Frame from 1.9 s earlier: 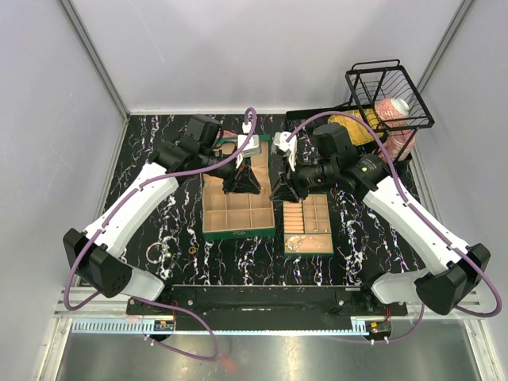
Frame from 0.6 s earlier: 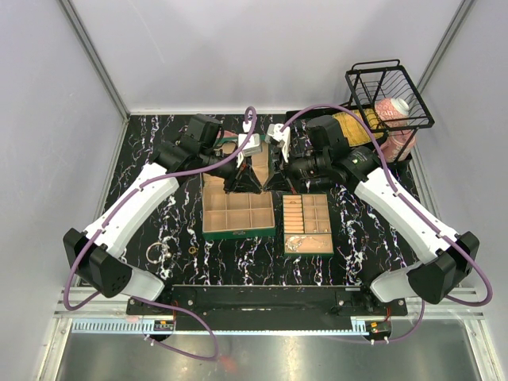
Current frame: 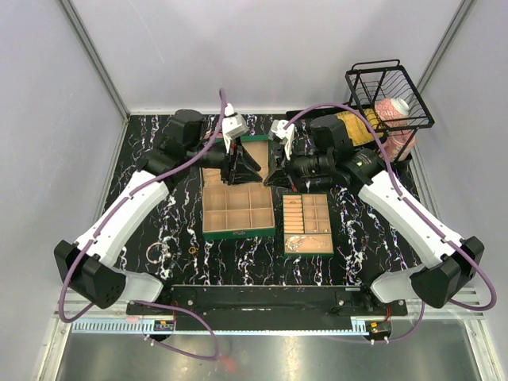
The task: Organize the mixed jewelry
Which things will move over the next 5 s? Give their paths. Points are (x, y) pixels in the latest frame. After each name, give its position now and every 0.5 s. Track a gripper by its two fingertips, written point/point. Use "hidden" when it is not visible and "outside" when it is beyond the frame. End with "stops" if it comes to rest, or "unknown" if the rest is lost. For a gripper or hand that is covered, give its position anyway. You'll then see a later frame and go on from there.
gold ring: (262, 183) (262, 157) (257, 143) (255, 141) (254, 141) (253, 140) (254, 143) (255, 151) (253, 173) (253, 181) (253, 182)
robot's left gripper: (261, 169)/(263, 178) (256, 145)/(259, 156) (257, 138)/(258, 147) (257, 142)/(258, 147) (257, 144)/(257, 145) (257, 145)/(257, 145) (258, 147)/(258, 147) (256, 152)/(256, 152) (251, 180)/(251, 180) (251, 183)/(251, 183) (253, 185)/(253, 185)
robot's right gripper: (264, 182)/(264, 182) (264, 155)/(264, 155) (260, 141)/(260, 141) (257, 138)/(257, 138) (256, 138)/(256, 138) (256, 137)/(256, 137) (254, 141)/(255, 138) (258, 152)/(263, 141) (262, 163)/(265, 149) (254, 179)/(257, 166) (251, 182)/(253, 172)

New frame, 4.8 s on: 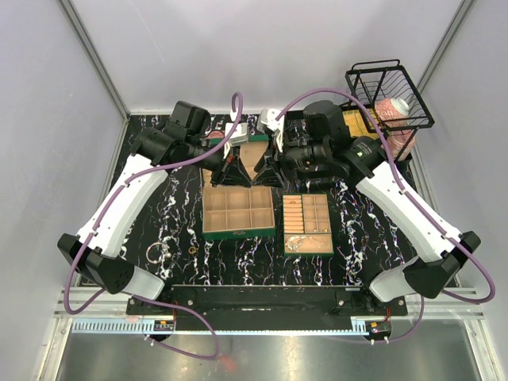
gold ring: (253, 182) (253, 182) (253, 182) (262, 186) (288, 199) (292, 204) hidden hidden hidden hidden hidden
robot's left gripper: (252, 184)/(252, 184) (253, 185)/(253, 185) (253, 185)/(253, 185) (247, 176)/(248, 189) (217, 157)/(221, 170) (213, 161)/(217, 173) (212, 162)/(216, 173) (211, 163)/(216, 174) stops
robot's right gripper: (252, 182)/(254, 170) (250, 182)/(251, 176) (251, 180)/(251, 178) (256, 177)/(256, 176) (279, 196)/(280, 195) (293, 204)/(293, 204) (290, 207)/(290, 207) stops

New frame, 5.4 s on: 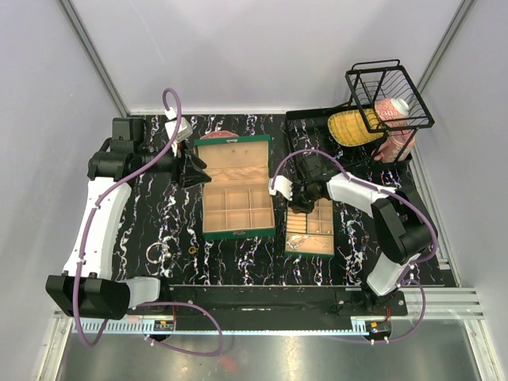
robot's left gripper: (207, 166)/(211, 177) (206, 170)/(211, 181) (198, 186)/(204, 197) (185, 225)/(189, 237) (184, 233)/(187, 245) (192, 233)/(194, 245) (192, 238)/(194, 249) (194, 240)/(195, 246) (195, 238)/(195, 238) (189, 242)/(189, 242) (199, 210)/(199, 210)
robot's right gripper: (295, 211)/(295, 208) (298, 211)/(299, 204) (297, 191)/(300, 183) (299, 188)/(303, 180) (300, 196)/(304, 189) (302, 200)/(305, 193) (302, 201)/(306, 194) (303, 202)/(306, 195) (303, 202)/(307, 195) (304, 202)/(307, 196) (290, 195)/(293, 188)

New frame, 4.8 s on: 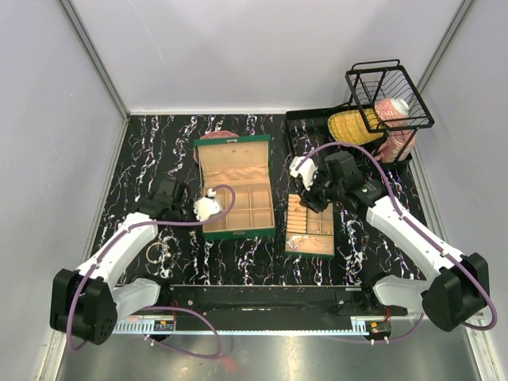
robot's left gripper: (193, 230)/(193, 230) (212, 181)/(212, 181) (229, 172)/(229, 172) (229, 168)/(229, 168) (230, 167)/(230, 167) (230, 167)/(230, 167) (231, 166)/(231, 166) (231, 166)/(231, 166) (230, 167)/(230, 167) (229, 167)/(229, 167) (224, 161)/(232, 168)
robot's right gripper: (301, 202)/(304, 196) (269, 181)/(272, 175) (242, 179)/(245, 175) (236, 178)/(239, 175) (235, 175)/(237, 171) (232, 174)/(235, 171) (230, 174)/(232, 172) (231, 173)/(232, 171) (232, 171)/(232, 171) (232, 171)/(232, 171) (238, 170)/(238, 170)

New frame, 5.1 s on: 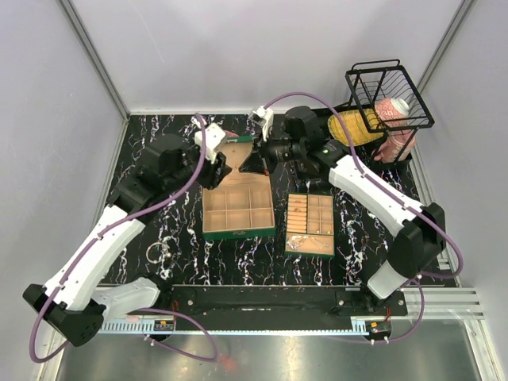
gold ring: (237, 167) (248, 164) (247, 164) (247, 164) (248, 163) (248, 163) (248, 163) (250, 167) (254, 176) (254, 186) (253, 187)
robot's left gripper: (222, 159)/(231, 167) (225, 158)/(231, 168) (238, 159)/(241, 167) (245, 162)/(247, 168) (248, 163)/(248, 165) (248, 164)/(248, 164) (249, 163)/(249, 163) (248, 167)/(248, 167) (251, 178)/(251, 178) (252, 188)/(252, 188) (251, 188)/(251, 188)
robot's right gripper: (240, 168)/(240, 168) (250, 164)/(250, 164) (250, 164)/(250, 164) (250, 163)/(250, 163) (249, 163)/(249, 163) (249, 163)/(249, 163) (249, 162)/(250, 162) (251, 167)/(253, 161) (256, 168)/(259, 159) (255, 174)/(257, 166) (254, 188)/(256, 181)

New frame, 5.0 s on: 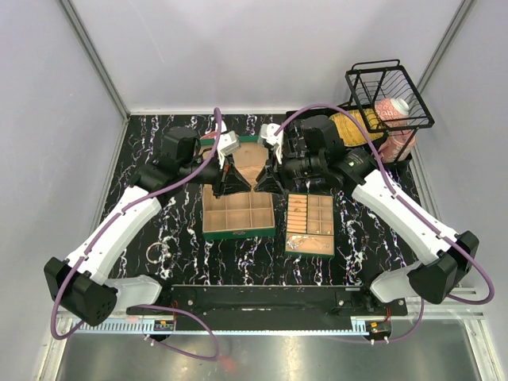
robot's left gripper: (251, 188)/(251, 188) (252, 188)/(252, 188) (252, 189)/(252, 189) (252, 190)/(252, 190) (233, 171)/(238, 182) (228, 170)/(233, 180) stops
robot's right gripper: (254, 188)/(256, 181) (253, 188)/(255, 182) (253, 187)/(253, 185) (253, 186)/(253, 186) (267, 188)/(267, 188) (298, 214)/(298, 214) (296, 217)/(296, 217) stops

